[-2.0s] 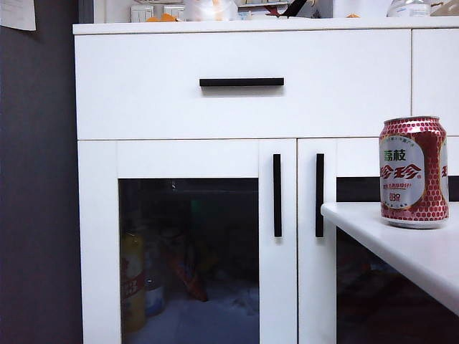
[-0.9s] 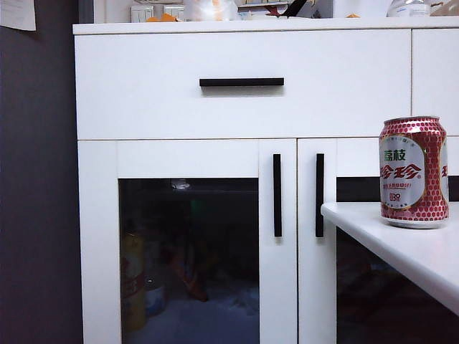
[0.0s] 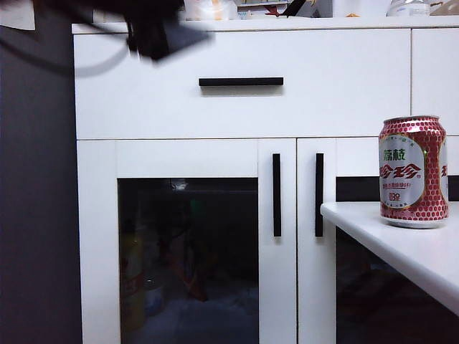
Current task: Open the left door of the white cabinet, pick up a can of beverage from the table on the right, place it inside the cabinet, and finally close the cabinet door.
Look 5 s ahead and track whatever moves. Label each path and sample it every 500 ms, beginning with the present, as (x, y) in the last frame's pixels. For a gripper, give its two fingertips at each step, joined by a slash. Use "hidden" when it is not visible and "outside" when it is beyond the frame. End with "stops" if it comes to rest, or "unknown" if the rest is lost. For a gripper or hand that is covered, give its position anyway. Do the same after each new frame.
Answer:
robot's left gripper: (210, 40)/outside (229, 96)/(274, 73) (256, 147)/(300, 133) (244, 167)/(289, 158) (256, 174)/(301, 166) (257, 185)/(302, 178) (256, 181)/(300, 174) (262, 181)/(283, 178) (269, 180)/(288, 177) (269, 180)/(296, 176) (274, 160)/(321, 150)

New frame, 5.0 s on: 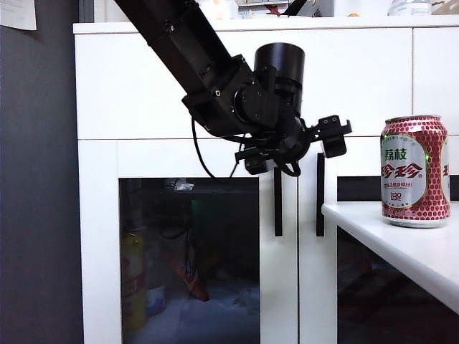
robot's left gripper: (275, 159)/(321, 150) (255, 175)/(301, 167) (260, 184)/(305, 176) (256, 182)/(299, 177) (266, 181)/(285, 180) (271, 182)/(301, 179) (262, 173)/(310, 168) (263, 174)/(310, 169) (254, 180)/(299, 174) (276, 178)/(280, 177) (279, 178)/(284, 177)

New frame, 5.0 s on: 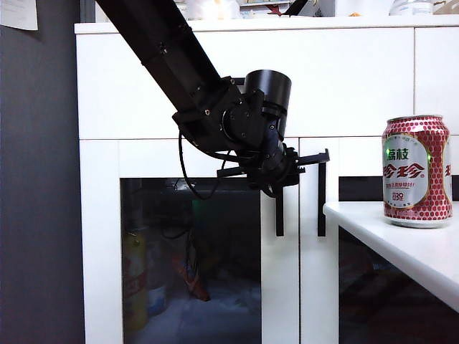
robot's left gripper: (279, 178)/(284, 177) (277, 178)/(289, 176) (280, 178)/(284, 177) (280, 178)/(284, 177) (279, 178)/(283, 177) (283, 180)/(287, 180) (283, 179)/(287, 178) (283, 180)/(287, 180) (281, 182)/(286, 182) (267, 184)/(272, 184) (232, 184)/(237, 183)
robot's right gripper: outside outside outside outside outside outside outside outside outside outside (407, 5)/(452, 17)

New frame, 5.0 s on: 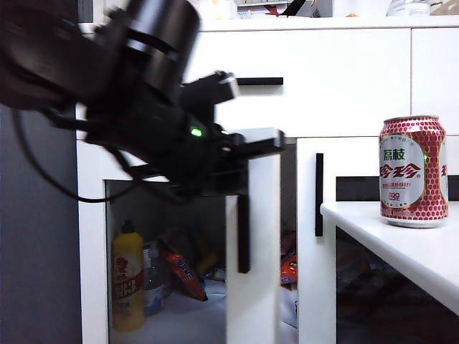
white cabinet door with glass panel: (180, 239) (182, 239) (188, 241) stops
robot's left gripper: (236, 184)/(241, 183) (211, 138)/(213, 138) (211, 144)/(213, 144) (211, 145)/(213, 145) (224, 132)/(241, 126) (259, 177)/(298, 169) (258, 178)/(293, 173) (267, 185)/(300, 181) (259, 185)/(291, 178) (268, 181)/(299, 172) (277, 183)/(281, 182)
robot's right gripper: (407, 3)/(452, 15) (359, 11)/(399, 32) (341, 22)/(380, 40) (345, 3)/(385, 20) (345, 3)/(385, 20) (349, 7)/(389, 20) (349, 7)/(389, 20) (351, 9)/(391, 19) (351, 9)/(391, 19) (358, 12)/(399, 20) (359, 12)/(399, 20)

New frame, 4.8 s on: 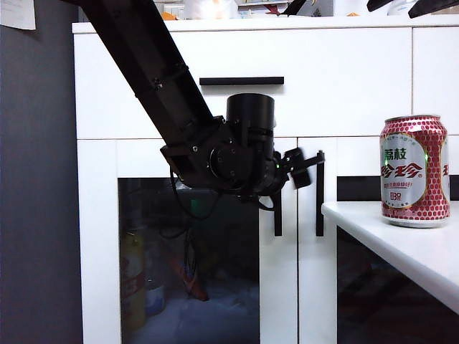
robot's left gripper: (268, 182)/(294, 175) (279, 183)/(284, 182) (282, 183)/(287, 182) (283, 183)/(287, 182) (283, 183)/(288, 182) (280, 181)/(285, 180) (281, 181)/(286, 180) (283, 183)/(287, 182) (282, 188)/(287, 187) (260, 187)/(266, 187) (250, 186)/(256, 185)
robot's right gripper: (359, 12)/(399, 20) (359, 12)/(399, 20) (358, 7)/(398, 16) outside/(397, 5) outside outside outside outside/(397, 0) outside/(398, 5) (342, 82)/(346, 83) (285, 117)/(287, 118)

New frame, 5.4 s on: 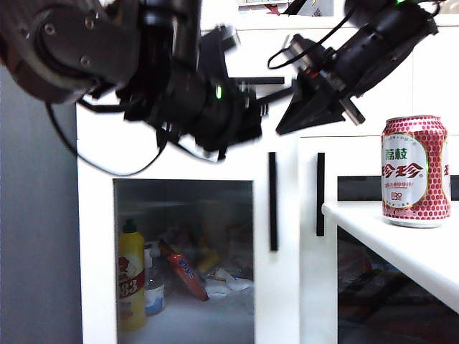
robot's left gripper: (254, 133)/(257, 133) (250, 160)/(252, 160) (250, 161)/(253, 161) (245, 155)/(256, 153) (266, 164)/(304, 159) (265, 165)/(299, 159) (269, 176)/(304, 171) (270, 182)/(298, 178) (277, 181)/(282, 180) (282, 181)/(286, 180) (282, 182)/(287, 181)
robot's right gripper: (272, 132)/(274, 133) (303, 61)/(305, 62) outside outside outside outside outside outside outside outside outside

